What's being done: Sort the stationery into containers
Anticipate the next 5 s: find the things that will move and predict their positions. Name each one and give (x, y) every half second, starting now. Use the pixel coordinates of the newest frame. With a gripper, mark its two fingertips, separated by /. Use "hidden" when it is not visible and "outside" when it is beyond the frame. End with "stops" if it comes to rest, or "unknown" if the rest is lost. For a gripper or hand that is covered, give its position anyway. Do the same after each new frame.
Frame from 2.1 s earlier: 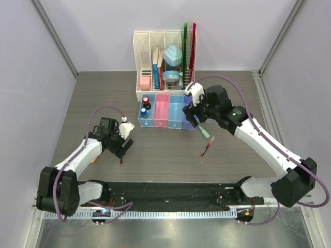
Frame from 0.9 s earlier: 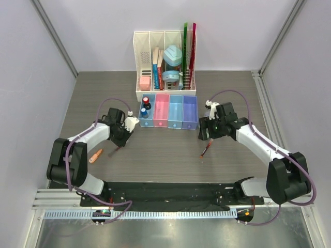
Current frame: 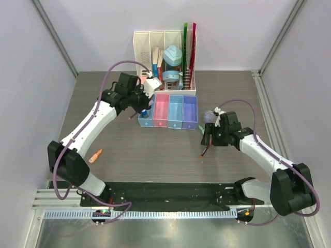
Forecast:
dark red pen: (140, 111) (155, 109) (160, 106) (161, 103) (162, 104) (160, 105) (162, 108) stops
red pen with orange tip: (207, 147) (207, 147) (208, 147) (209, 147) (210, 146) (209, 136) (201, 125) (189, 115) (172, 106) (158, 100) (159, 107)
robot's left gripper: (148, 106)/(148, 107) (162, 109)/(162, 109) (167, 102)/(168, 102) (164, 99)/(164, 99) (165, 103)/(165, 103) (162, 104)/(163, 104) (158, 102)/(164, 104) (155, 91)/(161, 93) (112, 120)/(125, 125) (97, 129)/(112, 136) (89, 133)/(105, 138)
robot's right gripper: (202, 143)/(213, 143) (205, 146)/(216, 147) (206, 141)/(213, 141) (208, 140)/(209, 140) (209, 139)/(211, 139) (209, 126)/(210, 126) (200, 114)/(201, 114) (188, 107)/(189, 107) (164, 97)/(165, 97) (155, 93)/(156, 93) (157, 101)/(158, 101)

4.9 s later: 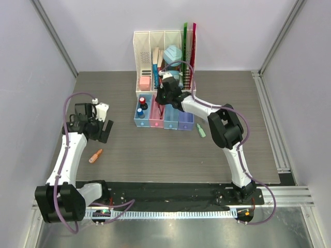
orange highlighter: (96, 156) (96, 156) (96, 156) (96, 156) hidden hidden (92, 153) (92, 153) (93, 152) (111, 127) (146, 102)
robot's left gripper: (89, 132)/(106, 138) (85, 133)/(101, 137) (85, 141)/(101, 147) (86, 152)/(102, 160) (90, 160)/(103, 169) (90, 154)/(102, 161) (90, 151)/(98, 157) (90, 152)/(97, 157) (93, 154)/(94, 155) (113, 127)/(114, 129) (149, 100)/(151, 101)
robot's right gripper: (157, 100)/(158, 100) (153, 104)/(160, 102) (156, 97)/(168, 90) (176, 116)/(189, 103) (187, 112)/(200, 100) (186, 113)/(199, 100) (185, 112)/(199, 100) (188, 110)/(202, 98) (190, 112)/(205, 102) (197, 125)/(210, 112) (195, 138)/(205, 126)

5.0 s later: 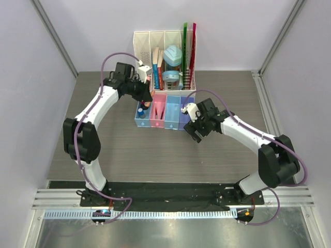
orange highlighter: (149, 99) (157, 100) (160, 101) (169, 103) (173, 108) (175, 113) stops
green highlighter: (201, 131) (201, 131) (201, 131) (202, 130) (203, 130) (205, 127) (196, 118) (180, 109) (172, 109) (171, 110) (171, 113)
robot's left gripper: (150, 99)/(152, 100) (158, 100)/(160, 101) (161, 102)/(162, 102) (171, 102)/(173, 103) (172, 106)/(174, 107) (171, 105)/(178, 106) (163, 100)/(170, 103) (135, 121)/(147, 131) (126, 124)/(138, 136) (125, 127)/(137, 139) (126, 127)/(138, 139)
robot's right gripper: (194, 138)/(205, 127) (199, 136)/(208, 127) (199, 134)/(205, 129) (199, 131)/(202, 128) (199, 131)/(202, 128) (201, 127)/(204, 124) (198, 115)/(202, 112) (176, 111)/(179, 109) (169, 109)/(172, 106) (169, 108)/(172, 106) (170, 107)/(179, 100)

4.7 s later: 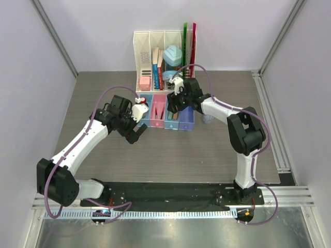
robot's right gripper: (168, 109)/(175, 104) (184, 99)/(195, 91) (204, 113)/(214, 106) (204, 114)/(214, 108) (205, 118)/(215, 112) (206, 121)/(213, 117) (209, 122)/(217, 117) (215, 111)/(224, 106) (211, 113)/(219, 107) (210, 115)/(219, 109) (209, 117)/(218, 112)

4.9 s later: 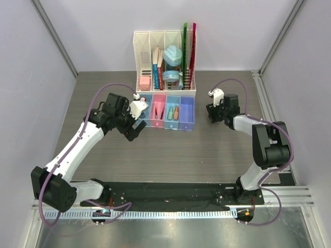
robot's right gripper: (210, 116)/(219, 111) (207, 119)/(215, 114) (206, 126)/(216, 119) (204, 124)/(215, 118) (208, 120)/(216, 115) (215, 123)/(220, 115) (221, 141)/(224, 134) (221, 143)/(225, 137) (218, 141)/(223, 133) (220, 147)/(225, 140) (216, 138)/(222, 130)

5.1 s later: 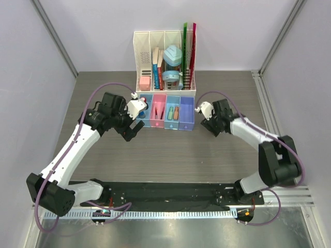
clear tub of paper clips: hidden hidden (219, 125) (214, 124) (205, 110) (188, 94) (175, 111) (166, 120) (164, 117) (166, 115) (167, 113)
robot's left gripper: (123, 120)/(136, 135) (124, 121)/(136, 135) (124, 120)/(136, 134) (124, 120)/(136, 134) (134, 122)/(144, 136) (152, 115)/(162, 131) (156, 113)/(165, 129) (157, 112)/(167, 128) (159, 109)/(169, 125) (162, 110)/(170, 124) (164, 109)/(171, 121)
robot's right gripper: (214, 131)/(221, 123) (212, 134)/(224, 121) (213, 124)/(227, 114) (212, 122)/(220, 117) (203, 114)/(210, 110) (190, 86)/(189, 90) (165, 119)/(164, 124) (161, 117)/(160, 122) (159, 115)/(158, 121) (161, 112)/(159, 118) (161, 111)/(159, 116)

